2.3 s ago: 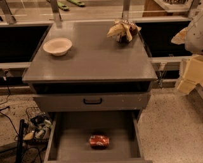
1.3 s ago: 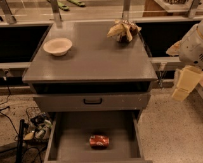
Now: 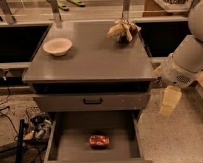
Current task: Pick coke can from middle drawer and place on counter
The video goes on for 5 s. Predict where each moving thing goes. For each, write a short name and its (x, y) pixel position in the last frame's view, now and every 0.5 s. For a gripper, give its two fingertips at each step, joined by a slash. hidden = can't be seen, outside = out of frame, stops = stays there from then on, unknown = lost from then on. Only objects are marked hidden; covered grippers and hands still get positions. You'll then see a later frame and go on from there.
robot gripper: (163, 116)/(154, 73) (158, 125)/(148, 83) (153, 134)/(143, 93) (149, 138)/(139, 97) (144, 140)/(137, 100) (138, 142)/(134, 103) (134, 143)/(130, 104) (128, 143)/(124, 106) (124, 144)/(120, 107) (120, 145)/(118, 110) (119, 145)/(117, 110)

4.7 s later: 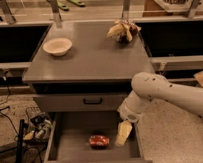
robot gripper: (119, 145)/(117, 110) (118, 145)/(117, 111) (115, 145)/(115, 113) (114, 146)/(114, 114) (112, 148)/(113, 116) (111, 148)/(112, 116) (108, 149)/(110, 118) (108, 150)/(110, 119) (108, 152)/(109, 120) (110, 153)/(110, 123) (111, 153)/(111, 124)

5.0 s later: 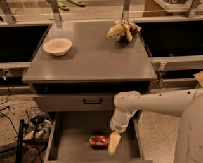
robot gripper: (111, 153)/(111, 124) (114, 154)/(112, 127) (115, 155)/(113, 128) (117, 156)/(114, 129) (120, 156)/(115, 130) (121, 157)/(114, 130) (121, 159)/(114, 130) (121, 161)/(113, 131) (121, 162)/(112, 131) (116, 162)/(108, 131) (110, 162)/(104, 132)

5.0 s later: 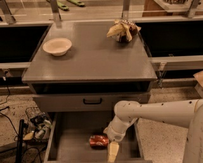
robot gripper: (110, 162)/(104, 132) (109, 162)/(103, 132) (106, 162)/(102, 133) (104, 162)/(101, 133) (101, 162)/(100, 133) (100, 162)/(99, 133) (97, 160)/(97, 133) (98, 160)/(98, 133) (98, 158)/(98, 132) (97, 157)/(98, 133) (97, 157)/(98, 135)

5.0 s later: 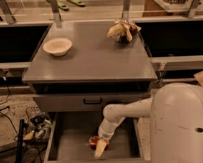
red coke can: (99, 142) (99, 143) (99, 142) (98, 145) (97, 149) (96, 151) (96, 152) (101, 150) stops
robot gripper: (97, 157)/(98, 135) (97, 158)/(98, 134) (97, 159)/(99, 134) (97, 156)/(98, 138) (97, 152)/(98, 143) (98, 150)/(97, 146) (97, 150)/(97, 146) (99, 145)/(98, 142) (99, 143)/(98, 141) (99, 142)/(98, 140) (99, 146)/(98, 136)

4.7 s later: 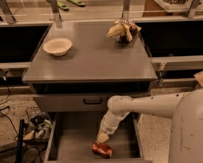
robot gripper: (99, 142)/(98, 140) (99, 148)/(98, 133) (100, 152)/(100, 129) (100, 154)/(101, 127) (98, 155)/(103, 130) (97, 154)/(102, 129) (98, 154)/(103, 130) (98, 154)/(103, 131) (97, 155)/(102, 131) (95, 156)/(101, 133) (95, 157)/(100, 134)

